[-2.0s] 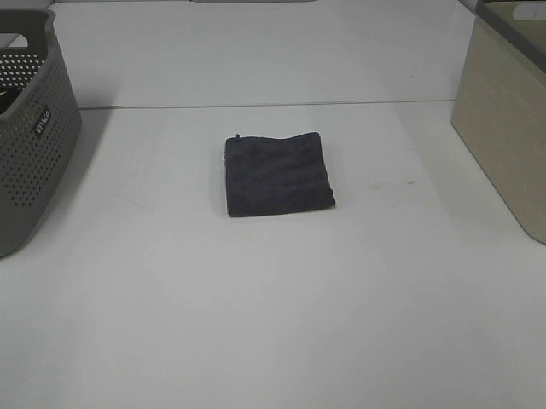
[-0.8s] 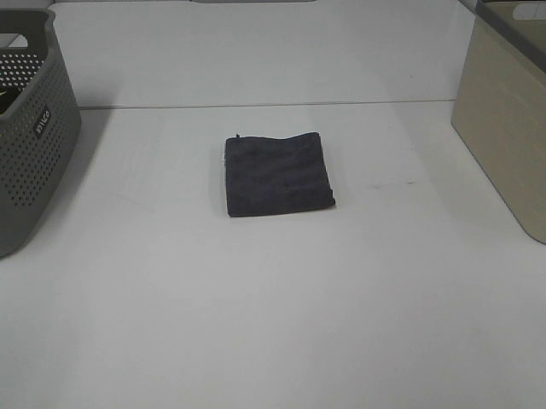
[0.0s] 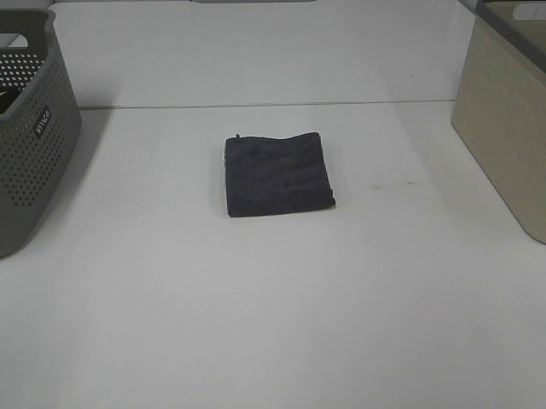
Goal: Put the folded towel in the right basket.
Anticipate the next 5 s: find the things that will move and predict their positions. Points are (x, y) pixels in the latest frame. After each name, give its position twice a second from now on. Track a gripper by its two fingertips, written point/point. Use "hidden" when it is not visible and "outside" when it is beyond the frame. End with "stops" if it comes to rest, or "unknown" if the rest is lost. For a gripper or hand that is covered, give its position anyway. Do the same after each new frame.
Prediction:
black robot gripper: outside outside outside outside outside outside (447, 39)/(503, 45) (357, 100)/(406, 99) (324, 130)/(369, 131) (309, 151)/(349, 155) (293, 164)/(333, 170)

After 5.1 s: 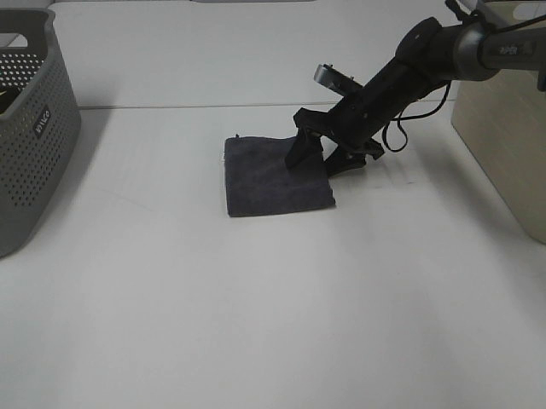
folded dark grey towel: (278, 175) (281, 176) (325, 118) (425, 46) (536, 23) hidden hidden hidden hidden hidden hidden
black robot gripper: (289, 167)/(328, 174) (305, 177)/(314, 174) (334, 90)/(339, 88) (385, 22)/(390, 20) outside outside outside outside outside outside outside

